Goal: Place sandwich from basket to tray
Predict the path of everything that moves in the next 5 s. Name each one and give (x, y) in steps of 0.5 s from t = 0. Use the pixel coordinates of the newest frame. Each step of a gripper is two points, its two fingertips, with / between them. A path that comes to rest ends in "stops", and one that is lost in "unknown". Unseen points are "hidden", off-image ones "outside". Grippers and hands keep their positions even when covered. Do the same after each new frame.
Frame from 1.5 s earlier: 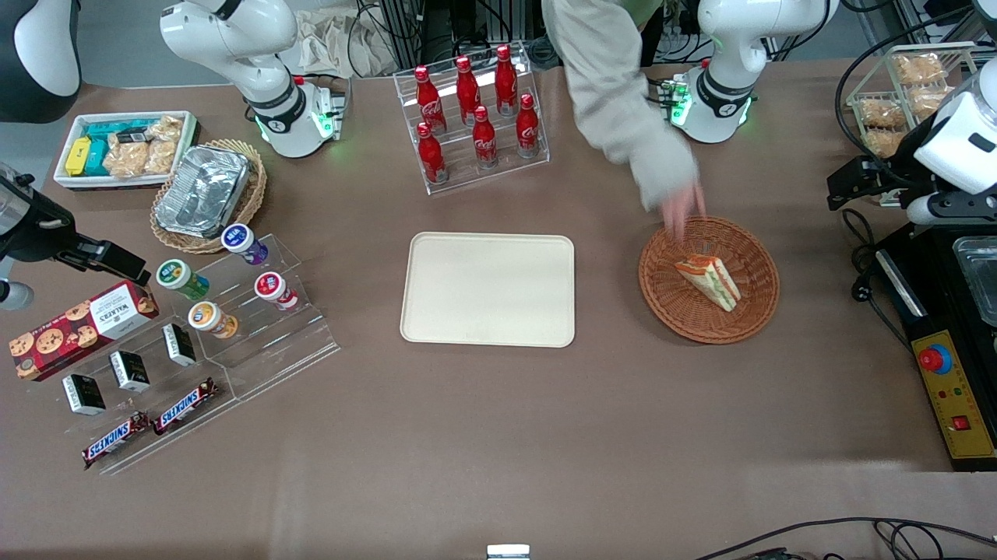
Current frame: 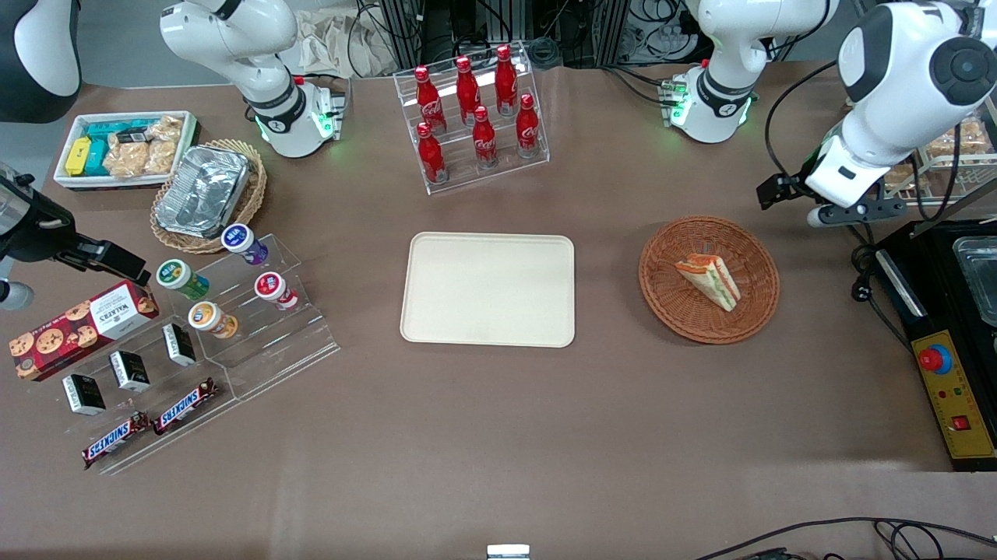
wrapped triangular sandwich: (710, 280) (710, 280) (710, 280) (710, 280) (711, 280) (728, 277) (744, 273) (783, 250) (805, 235) (766, 244) (681, 266)
gripper: (764, 205)/(813, 199) (740, 238)/(781, 222) (715, 272)/(746, 249) (700, 286)/(727, 261) (691, 284)/(717, 261) (704, 280)/(715, 270) (733, 270)/(738, 266) (784, 238)/(791, 234) (803, 221)/(811, 217) (779, 219)/(788, 215) (685, 214)/(694, 213)

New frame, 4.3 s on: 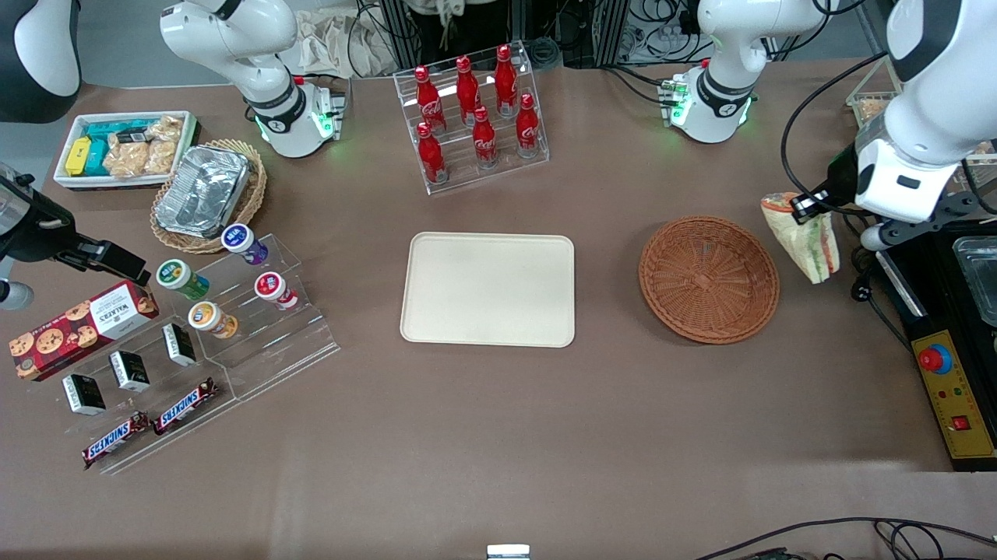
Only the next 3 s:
wrapped triangular sandwich: (802, 235) (717, 257) (632, 279) (574, 298) (551, 310) stops
gripper: (798, 220)/(806, 217) (727, 209)/(736, 207) (619, 238)/(628, 238) (557, 273)/(564, 274) (547, 287)/(554, 288) (545, 289)/(569, 294) (631, 289)/(684, 289)

